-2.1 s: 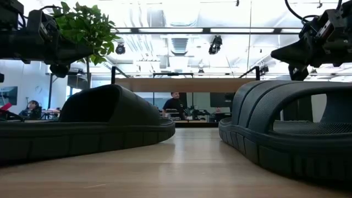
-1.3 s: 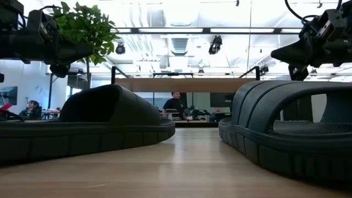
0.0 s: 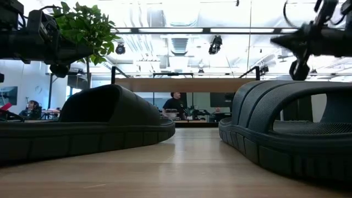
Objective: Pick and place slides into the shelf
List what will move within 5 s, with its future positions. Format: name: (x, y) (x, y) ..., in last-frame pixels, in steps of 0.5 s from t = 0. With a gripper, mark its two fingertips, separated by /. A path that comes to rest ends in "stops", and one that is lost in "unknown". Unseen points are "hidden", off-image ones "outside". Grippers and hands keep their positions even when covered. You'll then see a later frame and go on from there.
robot's left gripper: (93, 58)/(93, 58) (93, 58)/(93, 58) (93, 46)/(93, 46) (88, 17)/(88, 17) outside outside outside outside outside outside outside
robot's right gripper: (270, 39)/(270, 39) outside outside outside outside outside outside (277, 22)/(277, 22) outside outside outside

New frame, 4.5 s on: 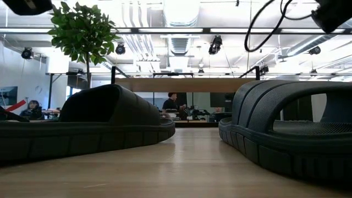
pink slide sandal: hidden hidden hidden hidden hidden hidden hidden (323, 45) (287, 52) (241, 60) (205, 66)
robot's left gripper: outside outside outside (20, 30)/(20, 30) (23, 46)/(23, 46) (28, 44)/(28, 44) (39, 47)/(39, 47) (46, 49)/(46, 49) (50, 49)/(50, 49) (57, 49)/(57, 49) (64, 49)/(64, 49)
robot's right gripper: outside outside outside outside outside outside outside (331, 59)/(331, 59) (243, 27)/(243, 26) (209, 49)/(209, 48) (202, 71)/(202, 71)

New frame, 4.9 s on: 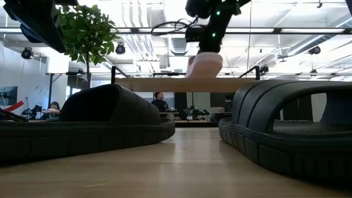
robot's left gripper: (64, 49)/(64, 49) (66, 51)/(66, 51) (66, 51)/(66, 51) (67, 51)/(67, 51) (68, 49)/(68, 49) (71, 46)/(71, 46) (72, 46)/(72, 46) (71, 46)/(71, 46) (71, 46)/(71, 46) (79, 43)/(79, 43) (84, 33)/(84, 33)
robot's right gripper: (201, 69)/(201, 69) (201, 79)/(201, 79) (203, 77)/(204, 75) (208, 73)/(211, 70) (213, 54)/(216, 57) (221, 48)/(223, 49) (205, 55)/(205, 55) (217, 64)/(217, 64) (231, 59)/(231, 59) (253, 58)/(253, 58) (230, 78)/(230, 78)

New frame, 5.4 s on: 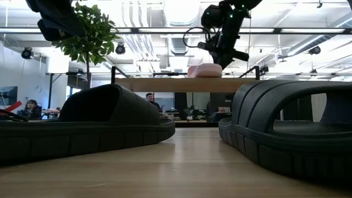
pink slide sandal: hidden hidden hidden hidden hidden hidden hidden hidden hidden (58, 18) (135, 7)
robot's left gripper: (84, 34)/(84, 34) (80, 29)/(80, 29) outside outside outside outside outside outside outside (85, 27)/(85, 27) (152, 7)/(152, 7)
robot's right gripper: (216, 76)/(216, 76) (233, 59)/(233, 59) (253, 24)/(253, 24) (270, 28)/(273, 30) (269, 42)/(275, 44) (266, 43)/(274, 43) (267, 44)/(276, 45) stops

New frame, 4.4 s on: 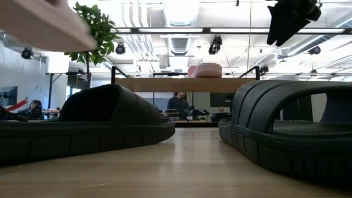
pink slide sandal: (40, 22) (132, 3) (145, 23) (158, 43) (172, 63) (170, 67) stops
robot's left gripper: (62, 32)/(62, 32) (143, 6)/(143, 6) (162, 41)/(162, 41) (172, 61)/(172, 61) (171, 69)/(171, 69) (171, 75)/(171, 75) (166, 73)/(168, 76) (167, 64)/(169, 67) (145, 56)/(150, 54) (140, 59)/(141, 59) (145, 68)/(145, 68)
robot's right gripper: (269, 45)/(277, 46) (269, 45)/(276, 45) (270, 39)/(278, 41) (268, 36)/(278, 39) (269, 41)/(280, 44) (269, 41)/(279, 44) (269, 42)/(280, 44) (270, 42)/(280, 44) (251, 41)/(258, 46) (236, 55)/(236, 55) (224, 73)/(224, 73)

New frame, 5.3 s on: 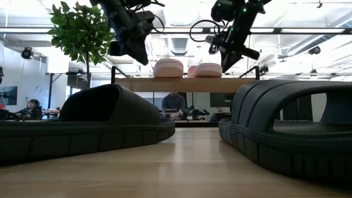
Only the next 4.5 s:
pink slide sandal: (168, 69) (176, 69) (172, 70) (170, 70) stops
robot's left gripper: (147, 65)/(147, 64) (158, 78)/(158, 78) (150, 77)/(150, 77) (141, 71)/(142, 71) (160, 54)/(161, 53) (173, 65)/(174, 64) (171, 70)/(172, 69) (173, 50)/(174, 49) (153, 34)/(154, 34) (149, 35)/(150, 34)
robot's right gripper: (222, 73)/(222, 73) (220, 79)/(220, 79) (217, 77)/(217, 77) (226, 75)/(226, 75) (224, 71)/(224, 71) (226, 72)/(226, 72) (227, 73)/(227, 73) (230, 72)/(230, 72) (227, 74)/(227, 74) (216, 79)/(216, 79)

